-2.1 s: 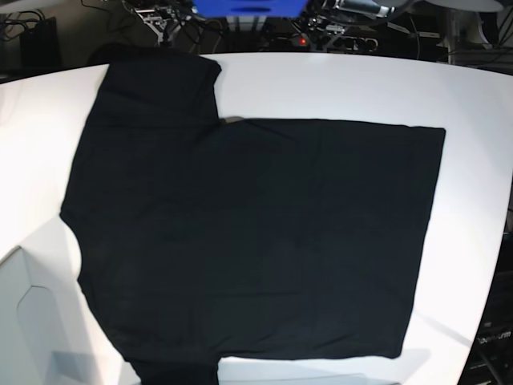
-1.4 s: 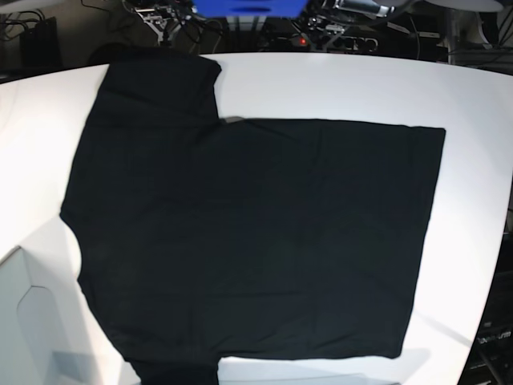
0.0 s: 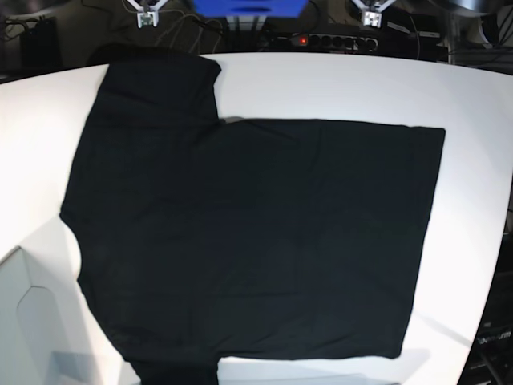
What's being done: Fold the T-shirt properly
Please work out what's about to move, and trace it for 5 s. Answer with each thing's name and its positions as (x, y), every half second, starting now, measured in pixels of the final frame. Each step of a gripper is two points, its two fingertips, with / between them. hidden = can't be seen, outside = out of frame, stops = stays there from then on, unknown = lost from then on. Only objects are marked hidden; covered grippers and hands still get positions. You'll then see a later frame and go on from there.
black T-shirt: (236, 223) (236, 223) (236, 223) (236, 223) (236, 223) (236, 223) (236, 221) (240, 221) (245, 240) (248, 262) (250, 272)
robot's left gripper: (360, 5)/(360, 5) (406, 24)/(406, 24) (452, 83)/(426, 83) (452, 122)/(425, 126) (466, 126)/(442, 133) (452, 129)/(428, 138) (437, 137)/(437, 137) (445, 142)/(445, 142) (455, 159)/(454, 159) (459, 196)/(458, 196) (446, 237)/(446, 237)
robot's right gripper: (160, 5)/(159, 5) (137, 34)/(135, 34) (115, 75)/(101, 75) (111, 94)/(92, 93) (113, 93)/(95, 92) (106, 91)/(104, 91) (105, 91)/(103, 91) (100, 112)/(98, 112) (92, 168)/(91, 168) (91, 231)/(90, 231) (94, 260)/(93, 260)

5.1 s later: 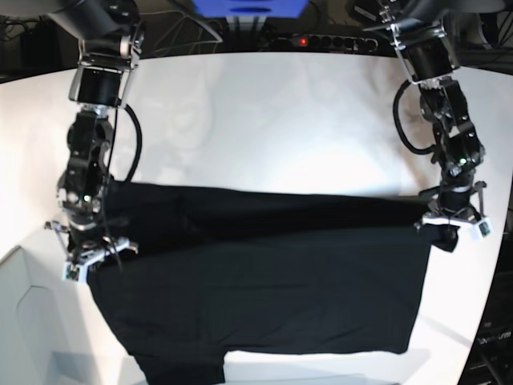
robot's left gripper: (447, 239)/(447, 240) (445, 242)/(444, 242) (445, 250)/(445, 250) (447, 253)/(438, 260) (462, 226)/(446, 240) (456, 204)/(442, 218) (443, 221)/(426, 234) (444, 215)/(427, 227) (445, 212)/(428, 223) (435, 215)/(434, 216) (435, 214)/(434, 215)
robot's right gripper: (96, 266)/(94, 266) (103, 275)/(102, 275) (101, 275)/(100, 275) (104, 276)/(97, 274) (107, 268)/(88, 263) (98, 250)/(78, 246) (89, 245)/(69, 241) (84, 240)/(62, 235) (84, 240)/(62, 235) (78, 220)/(57, 215) (75, 231)/(51, 227)

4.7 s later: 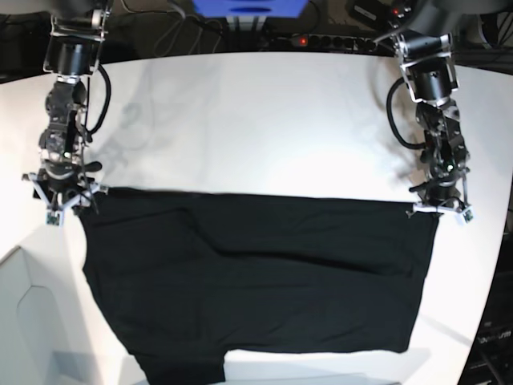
black T-shirt: (249, 275) (249, 274) (249, 272) (248, 261) (249, 266) (248, 265) (246, 239) (240, 207) (240, 185) (239, 176) (239, 171)
robot's left gripper: (435, 214)/(434, 215) (436, 212)/(434, 213) (437, 206)/(436, 207) (438, 195)/(436, 196) (460, 208)/(459, 209) (455, 207)/(454, 208) (449, 164)/(447, 165) (433, 127)/(431, 128) (438, 103)/(437, 103) (441, 96)/(440, 97) (449, 87)/(432, 95)
robot's right gripper: (78, 214)/(57, 210) (86, 213)/(62, 209) (89, 196)/(66, 192) (79, 186)/(77, 186) (70, 241)/(68, 241) (69, 241)/(67, 241) (74, 189)/(72, 189) (59, 132)/(57, 132) (55, 114)/(53, 114) (53, 103)/(50, 103) (58, 98)/(45, 99)

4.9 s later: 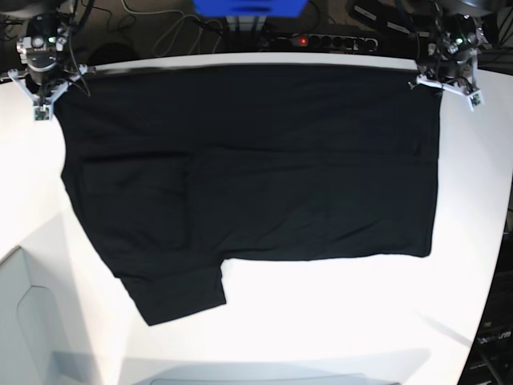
black T-shirt: (239, 171) (239, 171) (239, 171) (239, 171) (239, 171) (239, 171) (240, 171) (242, 169) (243, 161) (244, 154) (243, 153)
robot's left gripper: (446, 87)/(435, 92) (482, 111)/(459, 126) (493, 184)/(472, 203) (466, 221)/(446, 237) (445, 224)/(423, 237) (440, 233)/(418, 245) (423, 242)/(413, 246) (417, 244)/(416, 245) (435, 236)/(434, 236) (448, 200)/(447, 201) (441, 184)/(440, 185)
robot's right gripper: (55, 98)/(49, 99) (57, 133)/(34, 133) (94, 239)/(69, 238) (110, 260)/(87, 258) (111, 256)/(88, 255) (122, 257)/(99, 258) (121, 256)/(105, 256) (114, 256)/(112, 256) (93, 262)/(92, 263) (87, 216)/(86, 216) (111, 245)/(107, 246)

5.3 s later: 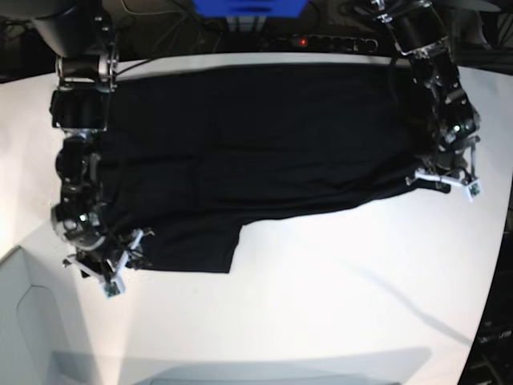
black T-shirt: (243, 152) (243, 152) (244, 153) (245, 148) (244, 143) stops
robot's left gripper: (440, 184)/(439, 185) (439, 184)/(438, 185) (440, 185)/(439, 185) (441, 185)/(440, 186) (446, 187)/(445, 187) (443, 167)/(439, 170) (448, 157)/(436, 162) (477, 163)/(450, 179) (451, 173)/(437, 181) (445, 180)/(444, 180) (452, 178)/(451, 179)
robot's right gripper: (138, 265)/(115, 273) (139, 260)/(117, 265) (126, 264)/(124, 265) (104, 252)/(102, 253) (98, 202)/(96, 203) (101, 184)/(97, 186) (103, 181)/(84, 188) (106, 181)/(87, 188) (106, 181)/(87, 188) (97, 214)/(78, 220) (134, 231)/(109, 240)

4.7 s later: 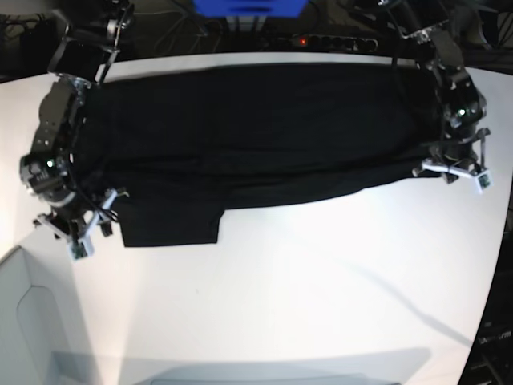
black T-shirt: (243, 140) (243, 140) (243, 140) (245, 139) (246, 138) (249, 129) (248, 126) (248, 124) stops
robot's left gripper: (451, 179)/(450, 180) (452, 178)/(452, 178) (453, 178)/(452, 179) (453, 178)/(452, 179) (456, 183)/(456, 183) (459, 184)/(458, 184) (463, 178)/(462, 178) (457, 153)/(456, 154) (452, 128)/(452, 129) (447, 110)/(446, 111) (443, 103)/(437, 107)
robot's right gripper: (108, 231)/(89, 237) (140, 233)/(115, 241) (137, 222)/(114, 228) (130, 213)/(128, 214) (104, 218)/(102, 219) (90, 166)/(89, 167) (91, 126)/(89, 126) (93, 111)/(91, 112) (93, 116)/(91, 117) (92, 119)/(91, 120) (106, 112)/(86, 122)

